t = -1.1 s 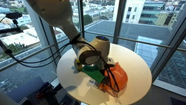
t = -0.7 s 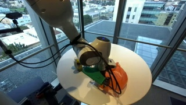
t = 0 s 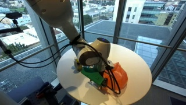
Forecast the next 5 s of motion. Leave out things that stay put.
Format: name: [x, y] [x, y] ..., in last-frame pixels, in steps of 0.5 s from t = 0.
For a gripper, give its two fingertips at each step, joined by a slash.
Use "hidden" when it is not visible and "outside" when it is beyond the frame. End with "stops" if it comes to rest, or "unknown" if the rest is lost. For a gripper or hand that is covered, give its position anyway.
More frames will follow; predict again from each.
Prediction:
small white and blue carton: [96, 83] [96, 83] [98, 81] [98, 77] [97, 76] [92, 77] [89, 75] [87, 72] [85, 69] [86, 67] [86, 67]
gripper: [101, 88]/[91, 81] [98, 88]/[93, 84] [99, 85]/[94, 82] [100, 82]/[95, 79] [100, 81]/[94, 78] [94, 83]/[88, 79] [91, 80]/[84, 78] [88, 74]/[82, 72] [88, 74]/[82, 72] [89, 72]/[83, 70] [89, 68]/[83, 67]

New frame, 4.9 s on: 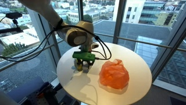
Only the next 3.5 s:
gripper: [88, 69]/[83, 67] [90, 67]/[84, 65] [89, 68]/[83, 67] [89, 69]/[83, 67] [91, 67]/[82, 65] [94, 64]/[84, 61] [96, 59]/[86, 56] [90, 54]/[80, 51]

